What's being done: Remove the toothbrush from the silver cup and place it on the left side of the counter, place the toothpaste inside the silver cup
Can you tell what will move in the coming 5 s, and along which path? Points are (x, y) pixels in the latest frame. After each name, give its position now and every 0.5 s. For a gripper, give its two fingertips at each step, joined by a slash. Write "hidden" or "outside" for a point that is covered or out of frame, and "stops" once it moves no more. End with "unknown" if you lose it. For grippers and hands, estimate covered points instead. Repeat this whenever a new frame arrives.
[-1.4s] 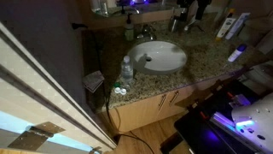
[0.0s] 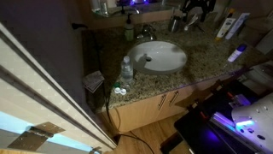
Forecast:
gripper: (201, 22)/(185, 22) (205, 20)/(188, 19) (210, 19)/(194, 17) (210, 24)/(195, 21) (209, 23)/(196, 20) (194, 25)/(185, 20) (189, 24)/(182, 18) (180, 21)/(175, 15) (175, 20)/(172, 13) (173, 18)/(171, 14) (173, 17)/(173, 16)

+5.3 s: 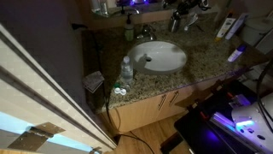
toothbrush: (173, 19) (179, 12) (185, 4) (193, 19) (144, 61) (145, 64) (148, 64) stops
gripper: (173, 17)/(173, 17) (175, 12)/(175, 11) outside outside (194, 25)/(194, 25) (196, 29)/(193, 26) (210, 19)/(199, 15) (210, 19)/(196, 15) (189, 31)/(174, 29) (185, 36)/(171, 35) (176, 47)/(163, 47)

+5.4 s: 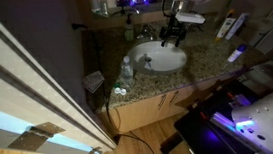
toothbrush: (148, 64) (148, 64) (148, 64) (148, 64) (148, 64) (148, 64) (148, 64) (148, 64) (146, 63) (144, 58) (139, 54)
gripper: (176, 47)/(163, 47) (158, 56)/(147, 57) (156, 60)/(145, 61) (157, 61)/(146, 62) (158, 62)/(147, 63) (157, 64)/(147, 65) (153, 64)/(144, 65) (150, 65)/(145, 66) (147, 64)/(146, 64) (145, 57)/(144, 57) (142, 52)/(140, 52)

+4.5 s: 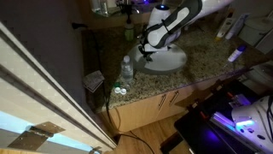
toothbrush: (145, 59) (140, 54) (135, 50) (128, 50) (119, 54) (116, 55) stops
gripper: (145, 57)/(144, 57) (142, 52)/(141, 52) (135, 48)/(134, 48) (124, 49)/(123, 49) (117, 53)/(116, 53) (118, 53)/(114, 53) (127, 38)/(116, 39) (158, 24)/(145, 26) (178, 18)/(163, 18) (196, 15)/(183, 14) (206, 10)/(193, 8)

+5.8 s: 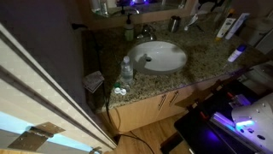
white toothpaste tube: (191, 23) (191, 23) (192, 22) (192, 20) (193, 19) (190, 12) (186, 4) (186, 7) (185, 10) (180, 14) (177, 21)
gripper: (211, 11)/(199, 9) (206, 16)/(195, 14) (200, 20)/(192, 19) (196, 19)/(194, 19) (196, 15)/(196, 14) outside outside (191, 2)/(191, 2) (190, 4)/(189, 4) (184, 8)/(184, 8) (185, 14)/(182, 13)

